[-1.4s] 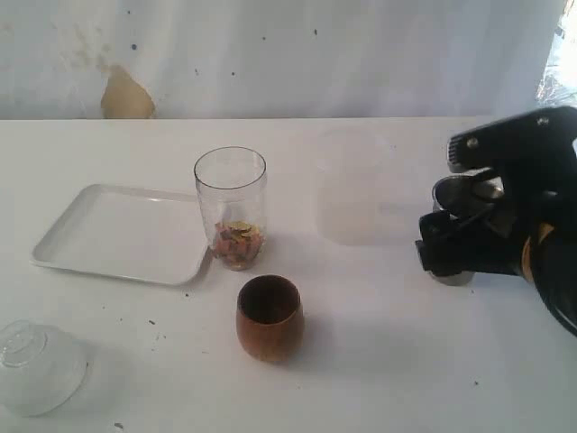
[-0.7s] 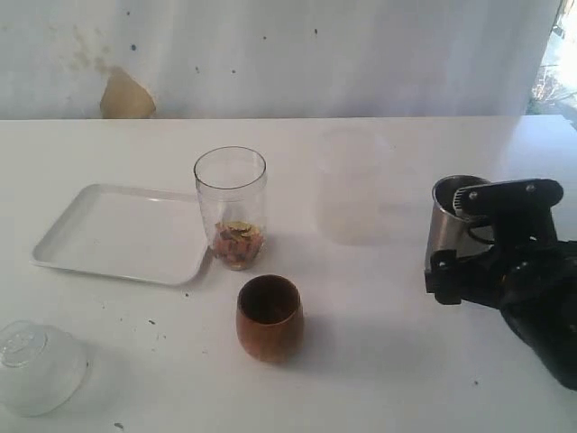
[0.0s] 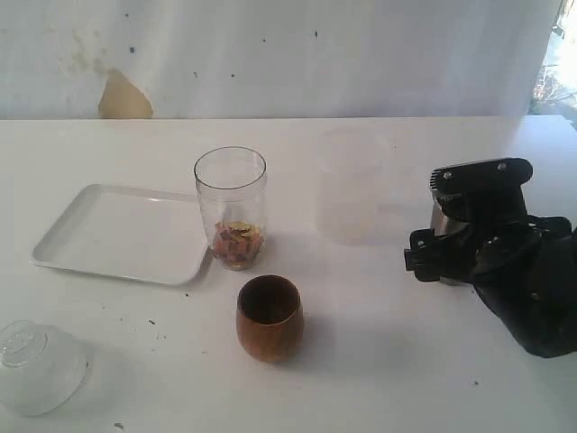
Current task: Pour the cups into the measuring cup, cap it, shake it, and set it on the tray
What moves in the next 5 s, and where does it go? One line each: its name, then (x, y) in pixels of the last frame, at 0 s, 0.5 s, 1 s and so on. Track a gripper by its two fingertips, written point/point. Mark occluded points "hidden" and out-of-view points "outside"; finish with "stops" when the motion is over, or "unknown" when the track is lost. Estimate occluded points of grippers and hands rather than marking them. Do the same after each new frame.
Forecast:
robot's right gripper: (431, 251)/(521, 242) (399, 262)/(486, 240) (349, 271)/(432, 222) (368, 136)/(460, 121) (430, 195)/(515, 189) (450, 254)/(534, 249) (418, 256)/(492, 244) (416, 239)/(489, 227) (412, 238)/(485, 225) (408, 237)/(480, 223) (423, 224)/(496, 217)

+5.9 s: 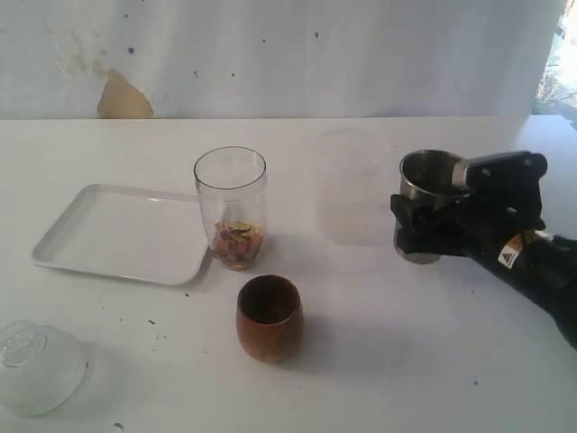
stainless steel cup: (431, 206) (342, 102) (287, 74) (278, 82) (279, 86) (280, 90) (280, 92) (279, 93) (279, 92) (278, 87) (277, 86)
robot's right gripper: (400, 202)/(453, 190) (305, 100)/(362, 75) (256, 85)/(302, 46) (253, 107)/(287, 57) (252, 108)/(284, 54) (259, 118)/(287, 62) (260, 123)/(282, 64) (262, 125)/(279, 64) (265, 125)/(276, 63) (267, 121)/(270, 57) (268, 121)/(268, 57)

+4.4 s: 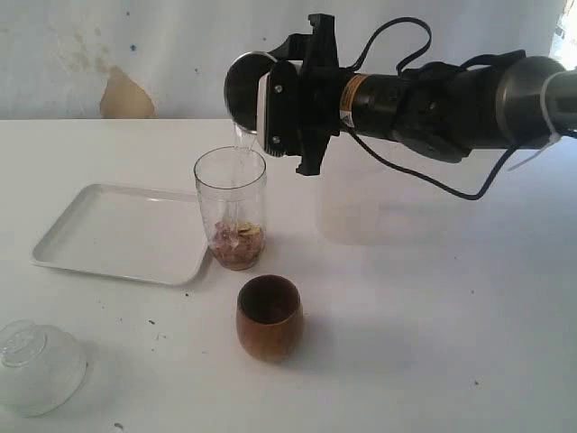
stainless steel cup: (278, 88) (277, 86) (277, 85) (275, 78) (274, 70) (309, 38) (355, 57) (395, 108) (436, 159) (448, 180) (447, 184)
robot's right gripper: (267, 122)/(271, 58) (268, 121)/(268, 57) (269, 120)/(266, 56) (269, 119)/(264, 55) (263, 107)/(270, 40) (255, 53)/(304, 13) (413, 32)/(466, 22) (451, 126)/(497, 118) (428, 163)/(468, 147) (420, 184)/(457, 165) (418, 193)/(468, 168)

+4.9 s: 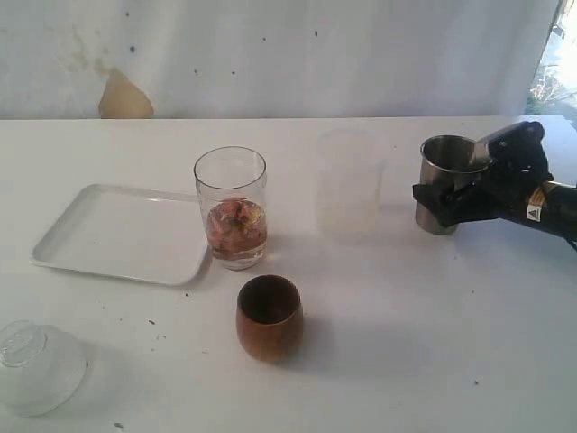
robot's right gripper: (418, 192)/(467, 167) (414, 187)/(462, 159) (426, 157)/(478, 127) (441, 34)/(470, 25) outside outside outside outside outside outside outside

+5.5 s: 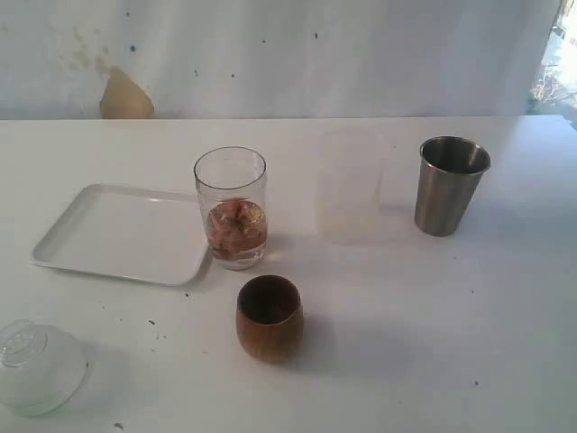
clear domed lid: (39, 368) (39, 368) (39, 368) (39, 368) (39, 368) (39, 368) (39, 368) (39, 368) (37, 322) (51, 248) (137, 134)
robot's left gripper: outside outside outside outside outside outside outside/(33, 340) outside/(45, 343) (6, 335)/(44, 342) outside/(38, 211) (119, 106)/(157, 114)

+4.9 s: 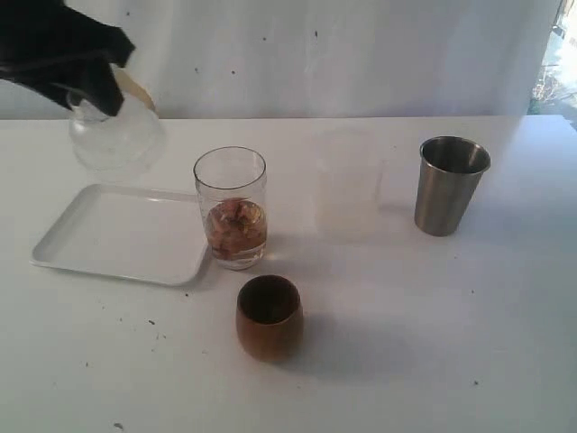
clear domed lid: (116, 134) (217, 132) (247, 141) (213, 139) (212, 163) (237, 159) (239, 154) (242, 150) stops
clear measuring cup: (232, 208) (232, 208) (232, 208) (232, 208) (232, 208) (243, 209) stops
robot's left gripper: (86, 103)/(125, 109) (194, 105)/(228, 111) (225, 112)/(259, 118) (187, 107)/(223, 117) (190, 131)/(225, 141) (212, 132)/(246, 141) (216, 125)/(250, 134) (223, 106)/(261, 116) (211, 77)/(245, 87) (234, 98)/(267, 108) (230, 102)/(262, 112)

